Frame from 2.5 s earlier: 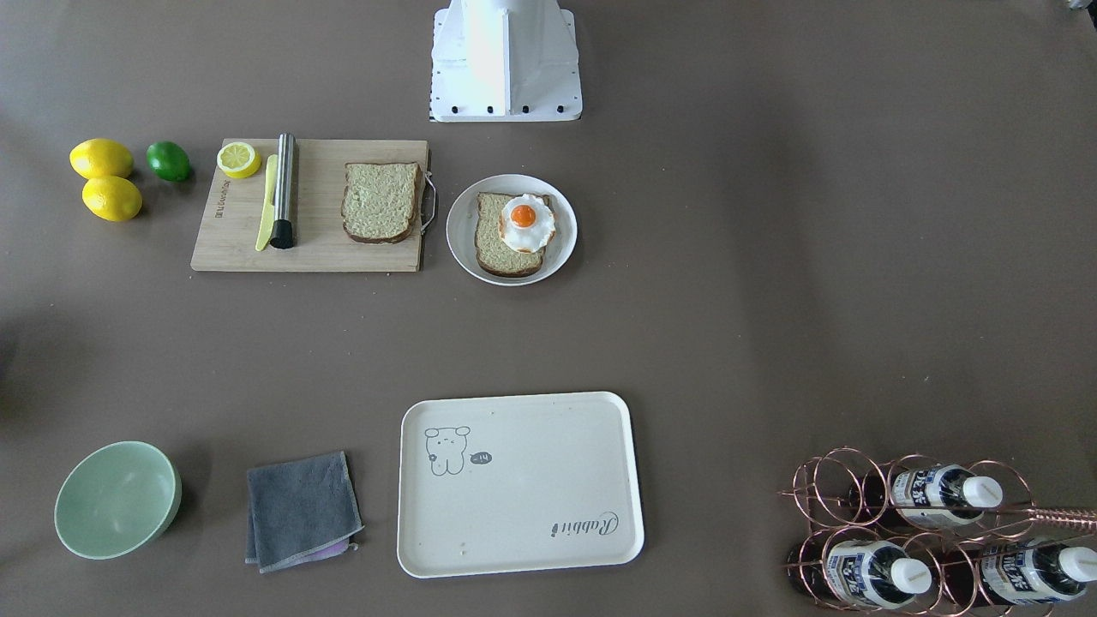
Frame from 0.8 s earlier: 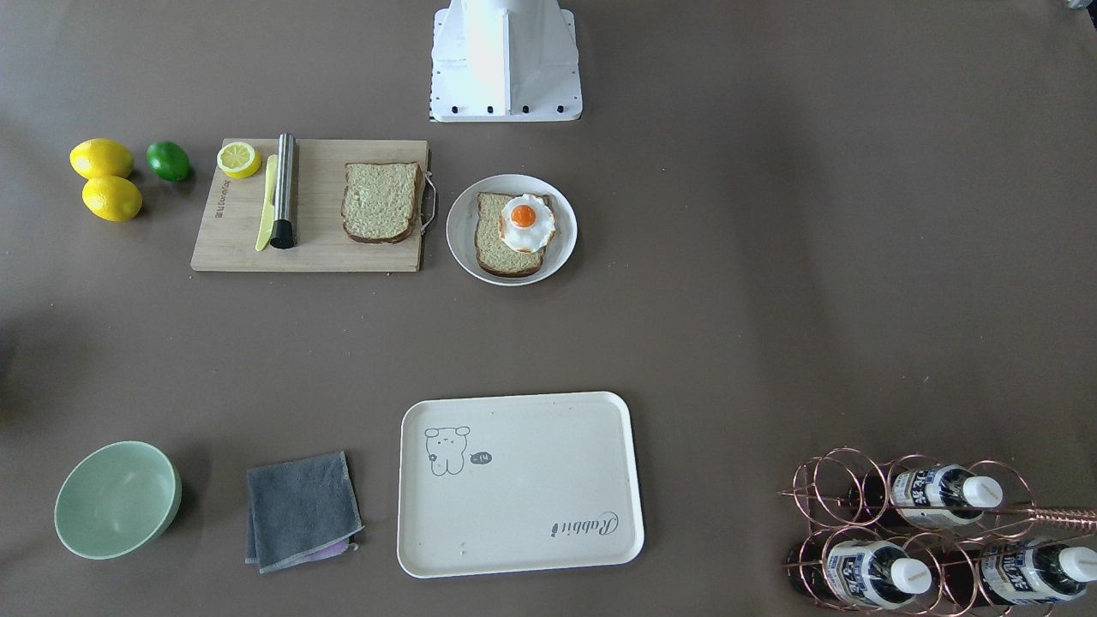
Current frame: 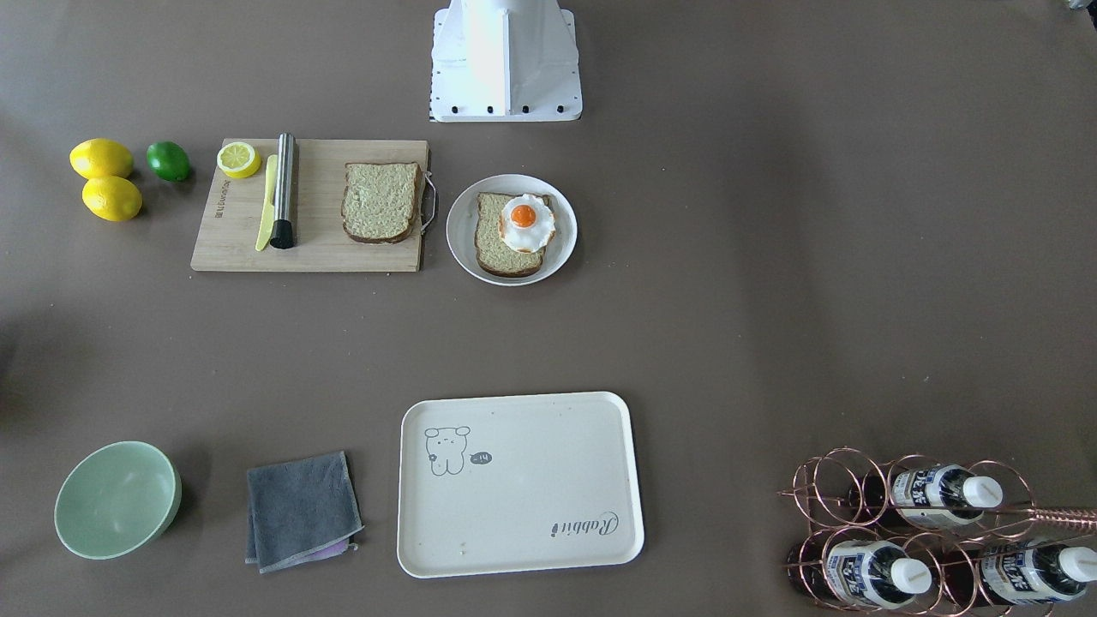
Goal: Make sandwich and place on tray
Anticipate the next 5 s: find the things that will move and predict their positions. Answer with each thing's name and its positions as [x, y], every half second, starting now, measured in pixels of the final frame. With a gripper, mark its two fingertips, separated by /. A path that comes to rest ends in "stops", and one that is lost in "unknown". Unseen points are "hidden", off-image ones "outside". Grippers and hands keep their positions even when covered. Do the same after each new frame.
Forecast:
robot's left gripper: outside outside outside outside outside outside outside outside outside/[1041, 229] [978, 214]/[935, 189] [927, 181]/[893, 151]

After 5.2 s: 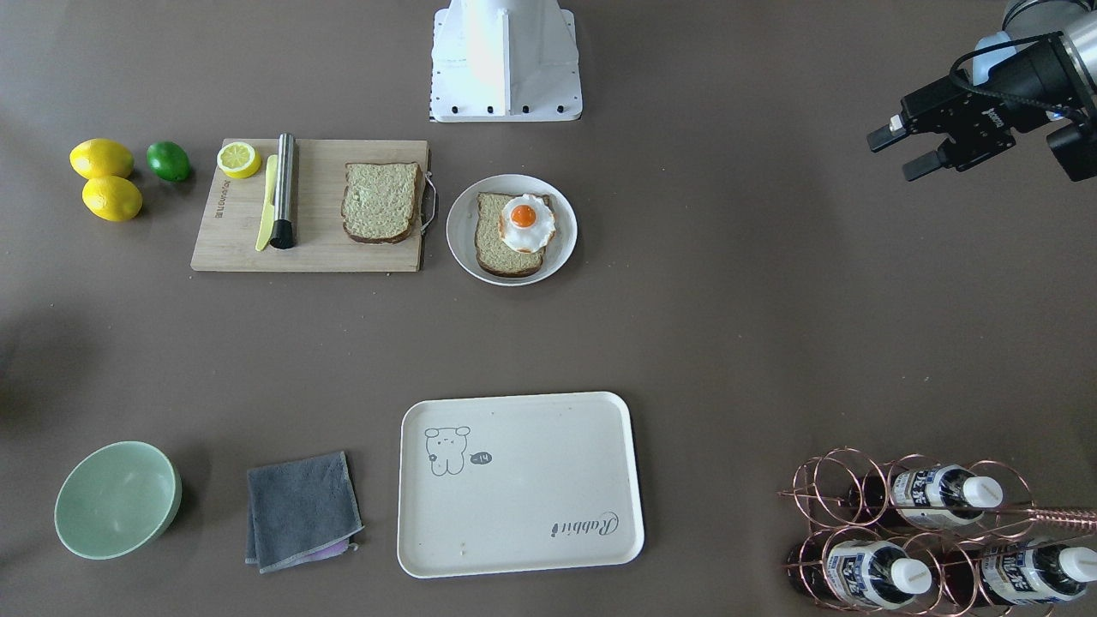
robot's left gripper: [906, 170]/[873, 141] [858, 148]/[829, 121] [847, 148]/[817, 119] [859, 187]/[827, 156] [884, 242]/[845, 210] [900, 278]/[854, 248] [881, 281]/[834, 260] [785, 221]/[744, 207] [725, 163]/[685, 149] [705, 141]/[663, 125] [698, 137]/[656, 120]
robot's right gripper: outside [17, 217]/outside [53, 246]/[4, 294] [81, 245]/[32, 295] [143, 265]/[86, 315] [226, 267]/[172, 312] [282, 259]/[232, 299] [289, 250]/[241, 287] [319, 234]/[275, 262] [357, 198]/[315, 221] [350, 180]/[310, 198]

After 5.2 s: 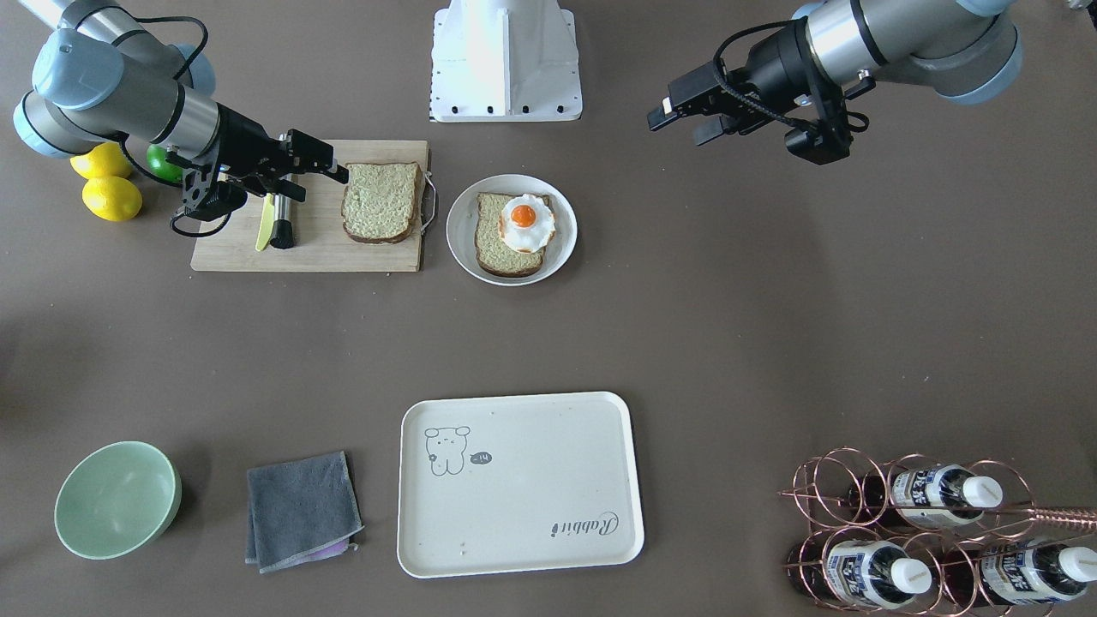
plain bread slice: [381, 202] [381, 202] [381, 202] [381, 202] [402, 198] [426, 193] [450, 188] [476, 196] [504, 209] [524, 221] [519, 228]
robot's right gripper: [348, 174]/[309, 192] [357, 175]/[321, 193] [363, 181]/[331, 198] [366, 189]/[340, 202] [358, 199]/[356, 200] [358, 194]/[357, 195] [397, 177]/[396, 178] [469, 172]/[467, 173] [503, 193]/[502, 193] [493, 218]/[492, 219] [490, 220]/[473, 228]

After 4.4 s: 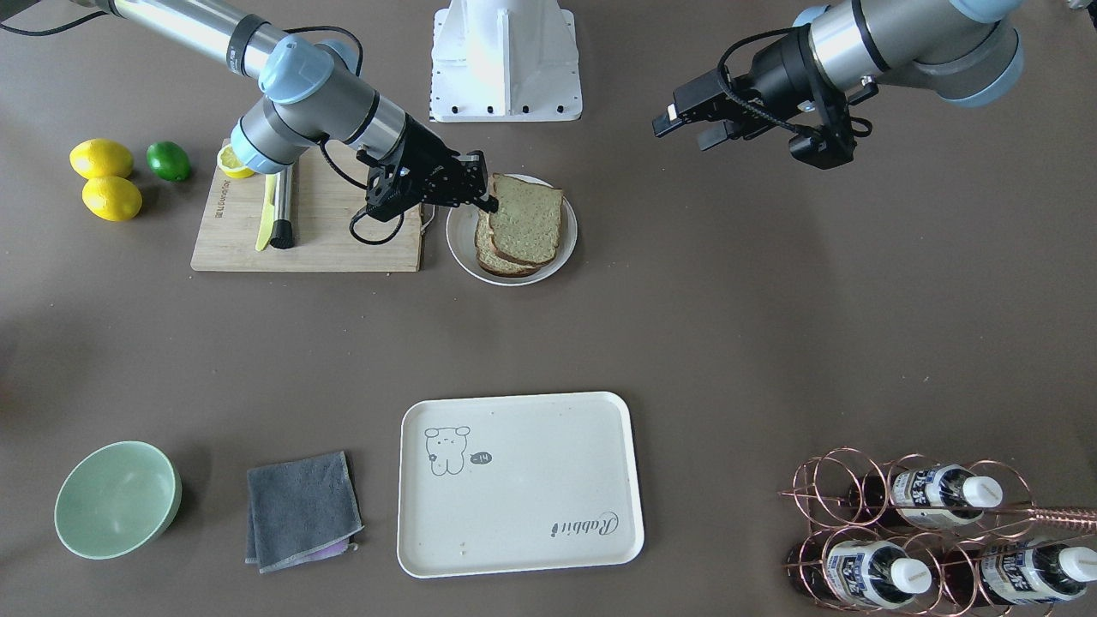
robot's left gripper: [703, 143]/[661, 129] [702, 148]/[661, 133] [702, 156]/[660, 139] [676, 166]/[633, 149] [632, 172]/[591, 159] [617, 200]/[582, 191] [598, 220]/[567, 213] [590, 230]/[570, 226] [581, 227]/[564, 224] [573, 226]/[570, 226] [571, 223]/[569, 223]
robot's right gripper: [496, 213]/[495, 214] [488, 223]/[480, 226] [485, 195]/[447, 217] [419, 172]/[377, 200] [364, 168]/[324, 196] [352, 172]/[312, 200] stops

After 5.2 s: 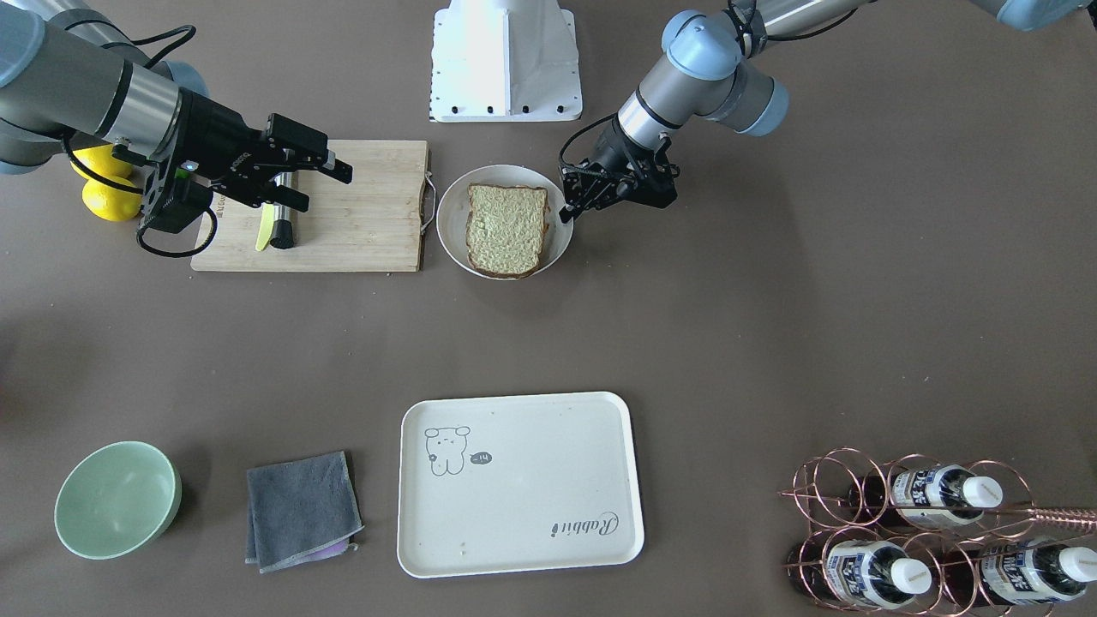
plain bread slice: [506, 230] [511, 268] [518, 311] [534, 392] [549, 473] [547, 485] [537, 484] [527, 485] stops
round white plate: [504, 221] [508, 259] [512, 303] [527, 383] [541, 462] [540, 473] [530, 472] [520, 473] stops
bread slice with egg topping: [506, 226] [509, 264] [514, 306] [527, 384] [541, 463] [538, 475] [528, 474] [518, 474] stops
fried egg: hidden hidden hidden hidden [548, 442] [545, 449] [535, 448] [525, 449] stops
robot's left gripper: [569, 221]/[568, 220] [577, 244]/[575, 244] [577, 291]/[575, 292] [589, 370]/[587, 371] [597, 415]/[595, 416] [591, 421]/[589, 422] [575, 417]/[574, 418] [584, 414]/[567, 426] [598, 393]/[558, 419] [604, 352]/[563, 373] [621, 283]/[575, 298]
robot's right gripper: [352, 177]/[312, 205] [341, 188]/[300, 216] [318, 233]/[277, 256] [301, 256]/[261, 276] [297, 271]/[256, 289] [298, 280]/[256, 297] [295, 283]/[253, 299] [291, 286]/[249, 302] [287, 286]/[246, 302] [279, 282]/[238, 299] [244, 271]/[205, 290]

